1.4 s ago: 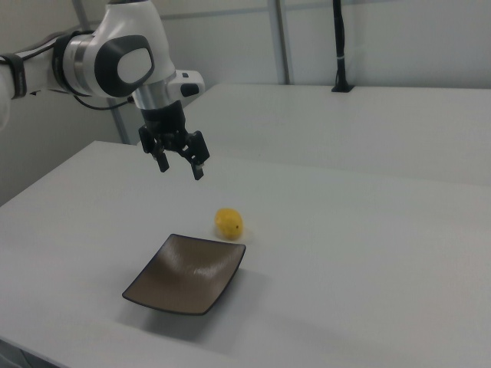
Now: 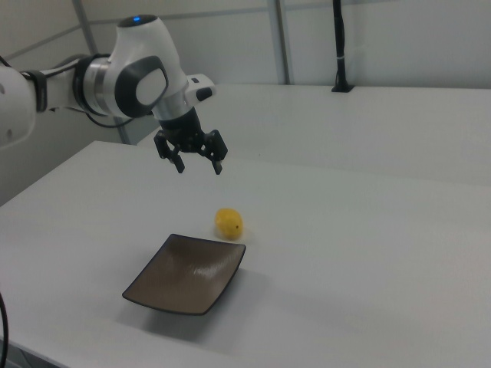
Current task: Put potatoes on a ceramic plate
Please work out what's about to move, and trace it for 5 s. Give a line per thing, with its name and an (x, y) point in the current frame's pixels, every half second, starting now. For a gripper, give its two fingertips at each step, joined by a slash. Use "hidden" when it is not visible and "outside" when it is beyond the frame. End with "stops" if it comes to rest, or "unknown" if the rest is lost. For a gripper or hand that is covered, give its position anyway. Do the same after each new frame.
yellow potato: (229, 224) (229, 224) (229, 224) (229, 224) (229, 223) (231, 220) (233, 217) (235, 215) (237, 210) (223, 199) (197, 194)
gripper: (219, 172)/(184, 171) (232, 192)/(197, 199) (240, 204)/(207, 213) (243, 214)/(212, 226) (243, 221)/(217, 232) (242, 221)/(225, 228) (246, 216)/(223, 226) (244, 213)/(219, 218) (245, 213)/(227, 216) (241, 197)/(222, 199) (202, 200)/(180, 203)

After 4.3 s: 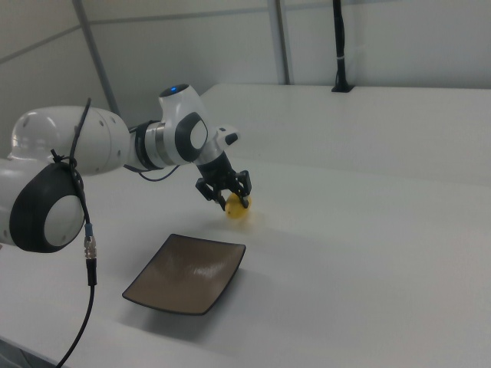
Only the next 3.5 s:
yellow potato: (238, 205) (206, 192) (192, 205) (184, 224) (185, 251) (186, 278) (184, 284) (183, 284)
gripper: (246, 207)/(228, 210) (221, 189)/(201, 191) (197, 215)/(174, 220) (197, 217)/(170, 222) (201, 212)/(164, 220) (198, 193)/(162, 192) (202, 176)/(170, 166) (201, 176)/(170, 165)

